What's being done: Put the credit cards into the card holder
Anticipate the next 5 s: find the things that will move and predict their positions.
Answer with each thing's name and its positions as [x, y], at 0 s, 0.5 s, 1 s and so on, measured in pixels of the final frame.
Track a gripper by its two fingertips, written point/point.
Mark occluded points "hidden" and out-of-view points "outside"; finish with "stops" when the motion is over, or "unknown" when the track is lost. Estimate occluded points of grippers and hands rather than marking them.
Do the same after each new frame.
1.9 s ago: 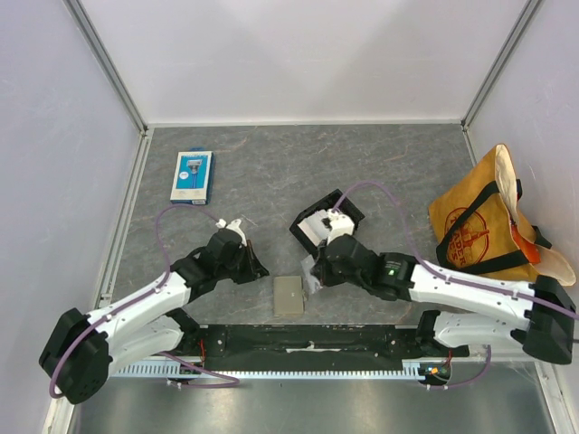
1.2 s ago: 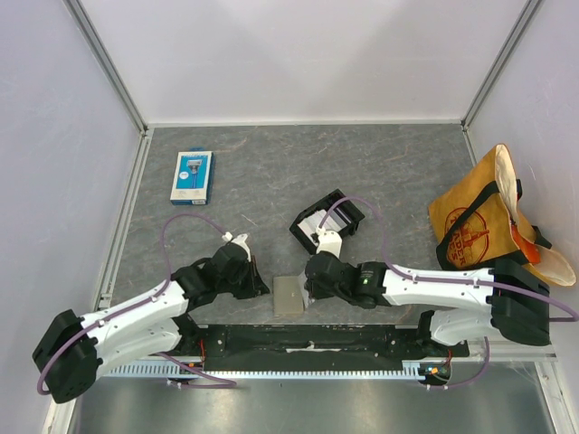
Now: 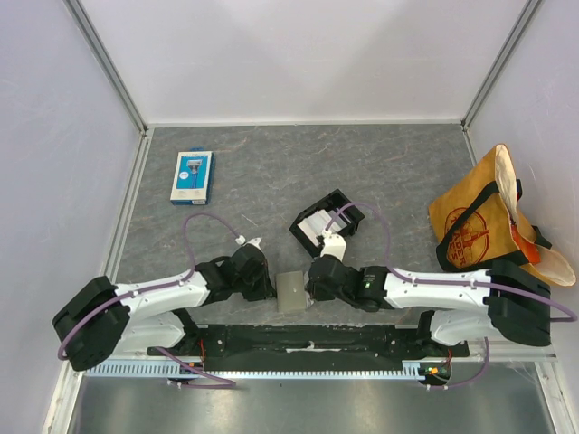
silver credit card: [308, 291] [306, 285] [300, 282] [299, 291] [295, 291] [295, 291] [295, 291] [293, 289] [295, 286] [299, 282] [304, 280]
robot's left gripper: [276, 295]/[276, 295] [282, 290]/[282, 290] [285, 288]/[285, 288] [275, 288]/[284, 287] [266, 282]/[284, 277] [270, 276]/[290, 268] [280, 277]/[288, 274] [274, 278]/[274, 278] [257, 294]/[257, 294] stops
robot's right gripper: [306, 288]/[306, 288] [305, 284]/[305, 284] [299, 280]/[299, 280] [297, 290]/[297, 290] [292, 290]/[292, 290] [292, 290]/[292, 290] [292, 289]/[292, 289] [292, 289]/[292, 289] [288, 284]/[288, 284] [301, 276]/[301, 276] [303, 275]/[303, 275]

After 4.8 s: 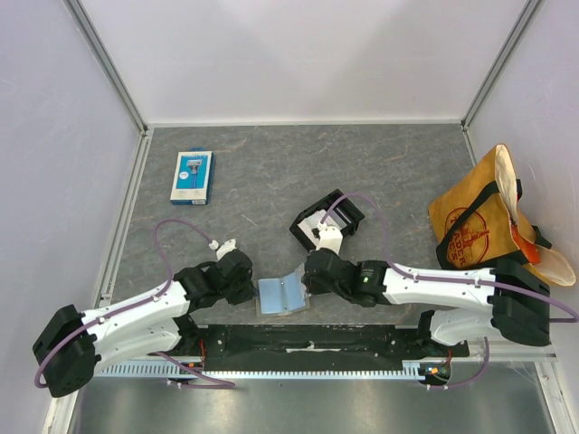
grey-beige card holder: [282, 297] [281, 297] [284, 294] [286, 293] [286, 293] [287, 294] [291, 293] stops
silver credit card: [304, 280] [303, 280] [294, 282] [274, 283] hidden [299, 291] [300, 289] stops
robot's left gripper: [257, 293]/[257, 293] [257, 294]/[257, 294] [262, 287]/[262, 287] [263, 287]/[263, 287] [264, 287]/[264, 287] [263, 289]/[263, 289] [265, 291]/[265, 291] stops
robot's right gripper: [304, 278]/[304, 278] [302, 278]/[302, 278] [295, 280]/[295, 280] [270, 282]/[270, 282] [277, 286]/[277, 286] [301, 289]/[301, 289] [300, 287]/[300, 287] [301, 284]/[301, 284] [302, 286]/[302, 286] [297, 287]/[297, 287] [301, 283]/[301, 283]

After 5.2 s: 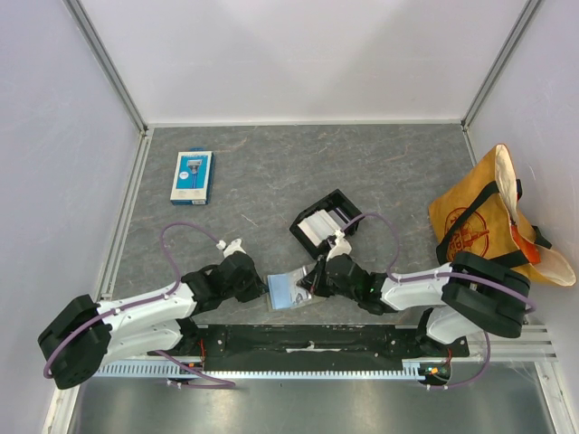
silver credit card: [303, 286] [303, 286] [299, 288] [298, 290] [295, 291] [293, 291] [287, 289] stops
robot's right gripper: [299, 283]/[299, 283] [297, 285]/[297, 285] [294, 287]/[294, 287] [294, 287]/[304, 287] [286, 289]/[296, 289] [282, 290]/[294, 288] [287, 258]/[303, 255] [314, 207]/[335, 206] [314, 216]/[336, 213] [313, 221]/[334, 218] [317, 220]/[331, 218]

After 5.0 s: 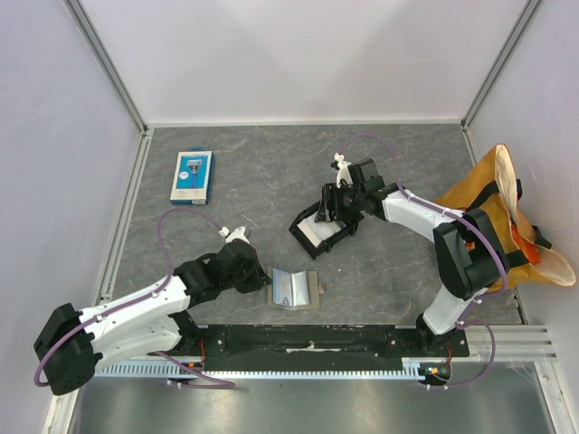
black credit card: hidden [333, 219] [336, 216] [339, 215] [343, 228] [345, 257] [346, 282] [345, 283] [344, 284] stops
robot's right gripper: [317, 220]/[331, 218] [324, 218]/[328, 217] [331, 215]/[331, 215] [334, 198]/[334, 198] [346, 243]/[346, 243] [348, 273]/[348, 273] [344, 275]/[344, 275] [343, 274]/[343, 274] [347, 279]/[347, 279] [340, 283]/[340, 283] [338, 285]/[340, 284]

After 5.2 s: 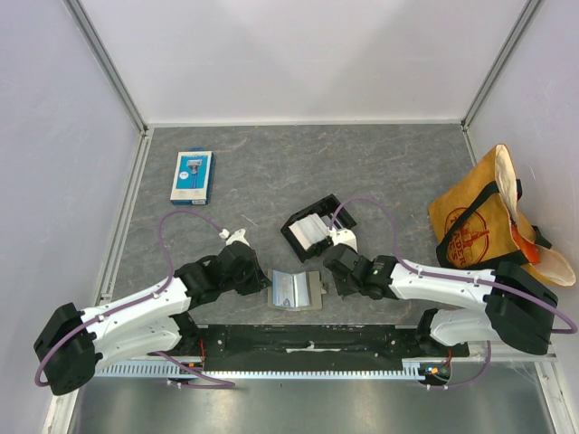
black credit card: [341, 286] [341, 285] [330, 279] [303, 274] [280, 276] stops
robot's right gripper: [338, 284]/[340, 284] [339, 281]/[339, 281] [331, 271]/[331, 271] [290, 279]/[290, 279] [280, 276]/[280, 276] stops

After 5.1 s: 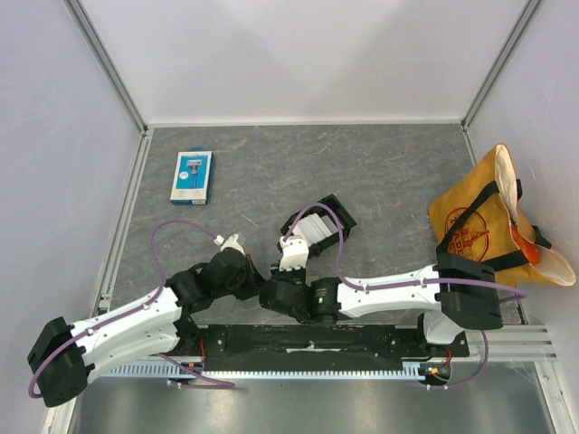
black credit card: [276, 278] [275, 278] [275, 278] hidden [308, 276] [300, 280] [301, 291] stops
robot's right gripper: [276, 276]/[276, 276] [276, 276]/[276, 276] [276, 276]/[276, 276] [282, 279]/[282, 279] [306, 278]/[306, 278] [295, 277]/[295, 277] [300, 290]/[300, 290] stops

